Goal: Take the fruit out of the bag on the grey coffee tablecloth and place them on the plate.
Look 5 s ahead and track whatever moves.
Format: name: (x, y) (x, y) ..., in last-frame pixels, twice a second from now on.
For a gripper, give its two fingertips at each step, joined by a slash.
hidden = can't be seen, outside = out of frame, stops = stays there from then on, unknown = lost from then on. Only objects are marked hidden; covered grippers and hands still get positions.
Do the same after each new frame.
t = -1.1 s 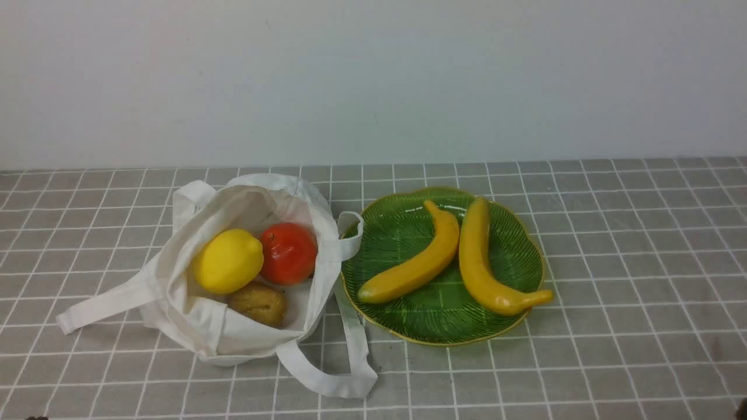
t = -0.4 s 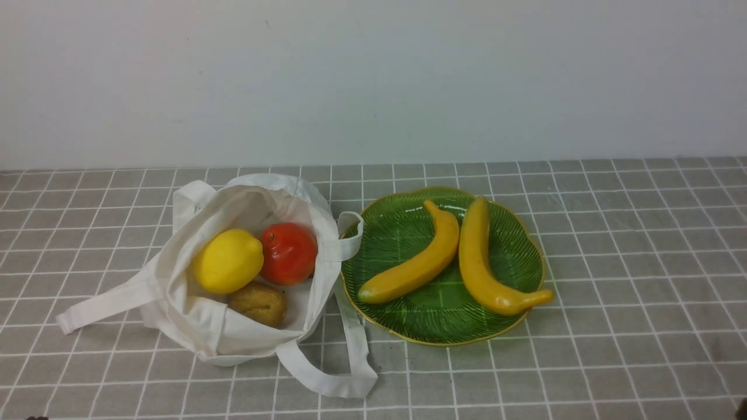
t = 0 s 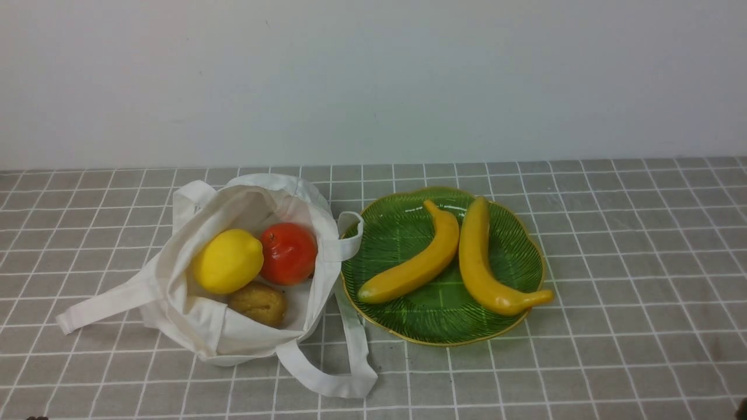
yellow lemon: (228, 261) (228, 261) (228, 261) (228, 261) (228, 261) (228, 261) (228, 261) (226, 263) (217, 274) (220, 258) (296, 211)
red pomegranate: (286, 253) (286, 253) (286, 253) (286, 253) (286, 253) (286, 253) (286, 253) (286, 253) (282, 258) (270, 270) (270, 265)
robot's left gripper: outside outside outside outside (219, 276)/(222, 277) (197, 230)/(244, 258) (222, 221)/(269, 253) (226, 232)/(262, 263) (229, 244)/(257, 269) (220, 225)/(252, 251) (298, 150)/(340, 168)

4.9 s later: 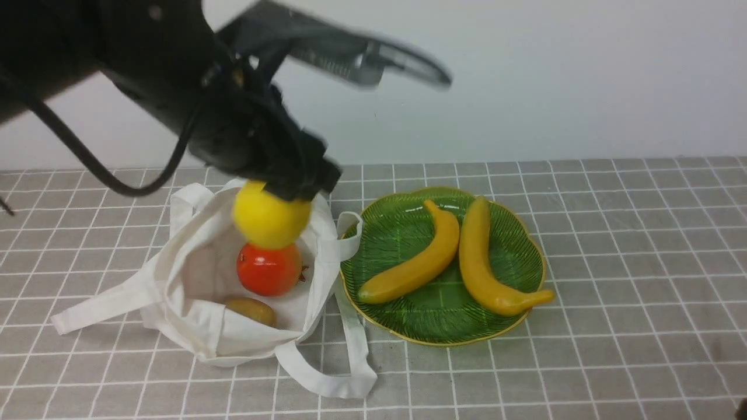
yellow lemon: (272, 212) (414, 206) (407, 222) stops
robot's left gripper: (264, 170)/(304, 191) (409, 180)/(446, 182) (399, 190)/(455, 198) (298, 199)/(301, 201) (151, 328)/(151, 328) (88, 388)/(88, 388) (101, 398)/(101, 398) (41, 408)/(41, 408) outside outside outside

